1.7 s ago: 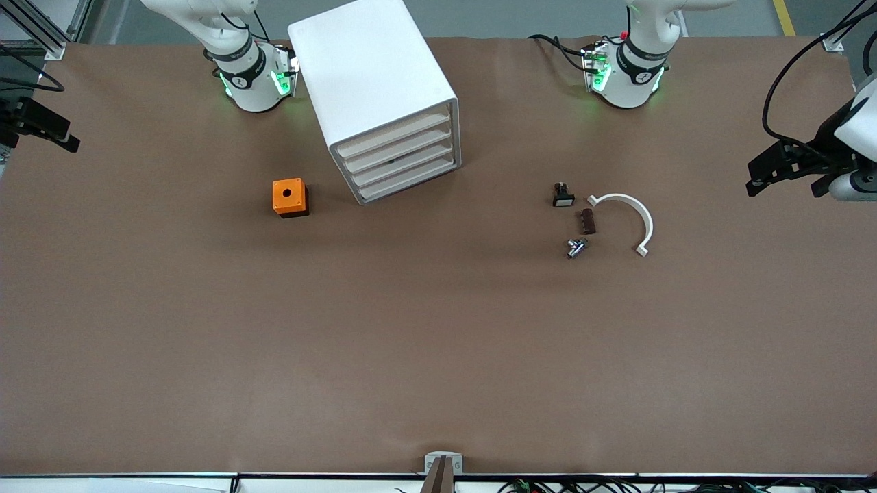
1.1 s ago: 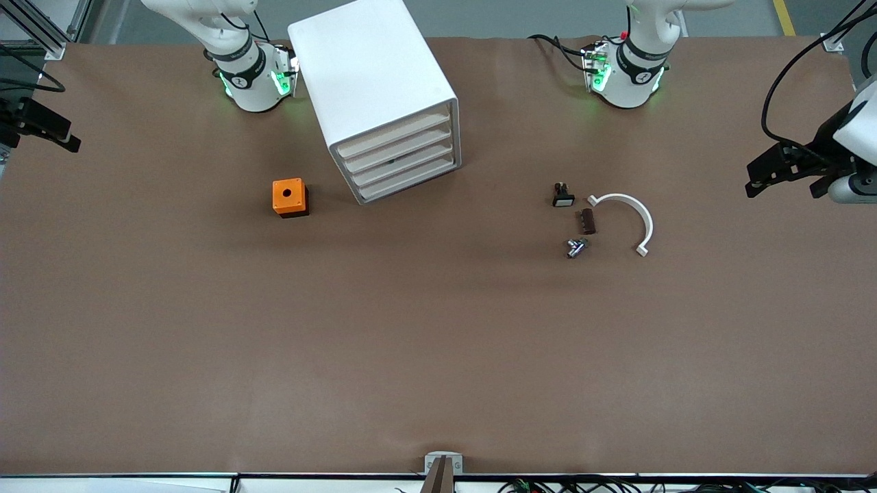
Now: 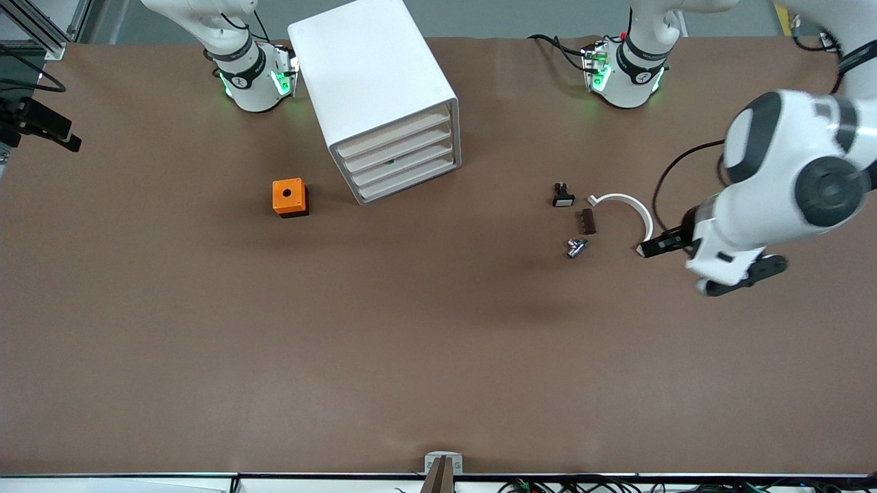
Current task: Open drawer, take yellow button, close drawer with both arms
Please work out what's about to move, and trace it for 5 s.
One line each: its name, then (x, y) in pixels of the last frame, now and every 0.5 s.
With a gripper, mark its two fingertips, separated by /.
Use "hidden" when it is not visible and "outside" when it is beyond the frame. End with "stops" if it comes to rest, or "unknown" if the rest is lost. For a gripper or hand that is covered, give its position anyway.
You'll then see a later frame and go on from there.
robot's left gripper: (647, 247)/(691, 230) (578, 256)/(615, 233) (531, 239)/(560, 209) (491, 219)/(508, 181) (470, 187)/(479, 150) (454, 176)/(455, 147) (437, 151)/(436, 134) (428, 133)/(427, 118) (427, 120)/(426, 111) (428, 118)/(427, 114) (432, 125)/(431, 121)
robot's right gripper: (20, 142)/(77, 146) (20, 142)/(77, 146) (20, 142)/(77, 146) (20, 142)/(77, 146) (19, 142)/(76, 146) (15, 143)/(73, 146) (39, 175)/(93, 177) (46, 184)/(99, 186) (59, 213)/(110, 214) (65, 212)/(117, 214) (117, 203)/(165, 214)

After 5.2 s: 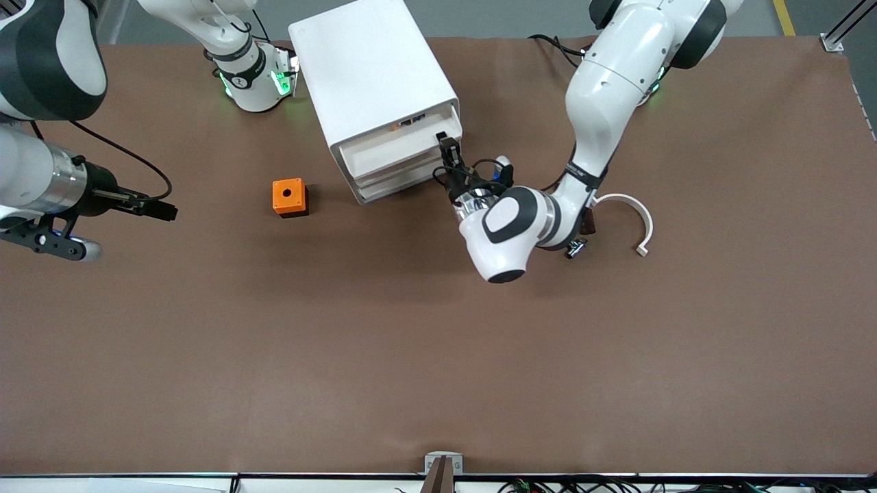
white top drawer: (386, 114) (400, 144) (404, 153) stops
yellow push button with dark body: (410, 118) (422, 144) (425, 153) (426, 155) (426, 155) (426, 155) (426, 155) (426, 156) (425, 158) (406, 161) (386, 164)
robot's left gripper: (439, 137)/(438, 133) (456, 169)/(456, 165) (466, 181)/(466, 176) (470, 189)/(469, 179) (471, 211)/(482, 178) (481, 226)/(507, 191) (492, 248)/(525, 222) (497, 278)/(531, 253) (506, 292)/(540, 269) stops
robot's right gripper: (126, 200)/(173, 213) (198, 168)/(241, 192) (313, 149)/(348, 179) (367, 146)/(396, 178) (404, 147)/(429, 178) (425, 137)/(448, 168) (426, 132)/(449, 163) (420, 136)/(442, 168) (424, 147)/(440, 166) (428, 148)/(439, 161) (395, 150)/(409, 165)

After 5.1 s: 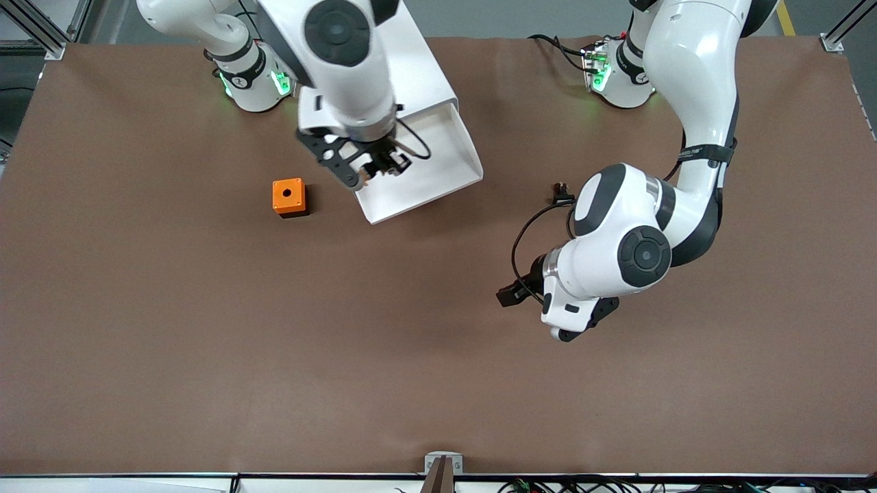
white top drawer: (406, 155) (406, 155) (406, 155) (406, 155) (404, 152) (396, 133) (388, 115) (381, 99) (379, 94) stops
yellow push button with dark body: (382, 164) (269, 216) (168, 264) (132, 293) (126, 304) (136, 306) (146, 307) (153, 308) stops
robot's left gripper: (503, 293)/(538, 270) (502, 292)/(537, 270) (480, 280)/(516, 259) (447, 257)/(482, 234) (418, 230)/(455, 211) (397, 204)/(434, 188) (381, 179)/(417, 164) (375, 165)/(410, 149) (373, 158)/(406, 140) (377, 162)/(409, 141) (402, 200)/(436, 180)
robot's right gripper: (375, 155)/(391, 169) (266, 200)/(285, 210) (168, 249)/(188, 254) (125, 280)/(144, 281) (127, 298)/(144, 297) (142, 302)/(158, 302) (138, 303)/(163, 303) (128, 296)/(164, 296) (100, 267)/(142, 264) (70, 221)/(116, 220) (70, 208)/(119, 207)

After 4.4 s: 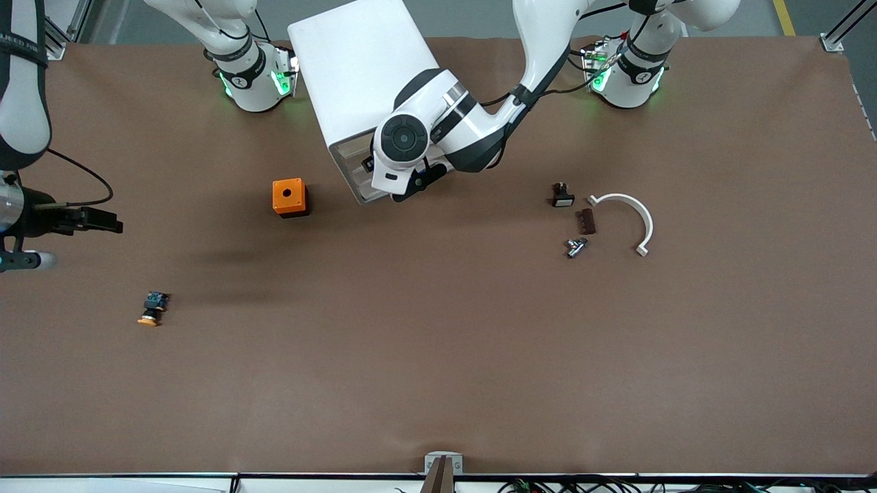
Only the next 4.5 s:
robot's left gripper: (375, 160)/(407, 140) (396, 192)/(429, 171) (444, 226)/(483, 206) (565, 220)/(613, 208) (675, 208)/(723, 202) (682, 204)/(729, 199) (711, 204)/(759, 200) (743, 193)/(795, 191) (732, 181)/(786, 181) (731, 176)/(785, 174)
robot's right gripper: (72, 229)/(118, 227) (68, 208)/(116, 207) (79, 211)/(128, 209) (63, 208)/(116, 206) (25, 192)/(83, 192) (27, 170)/(81, 170) (31, 158)/(84, 159) (38, 145)/(91, 148) (35, 146)/(89, 148) (25, 145)/(81, 147)

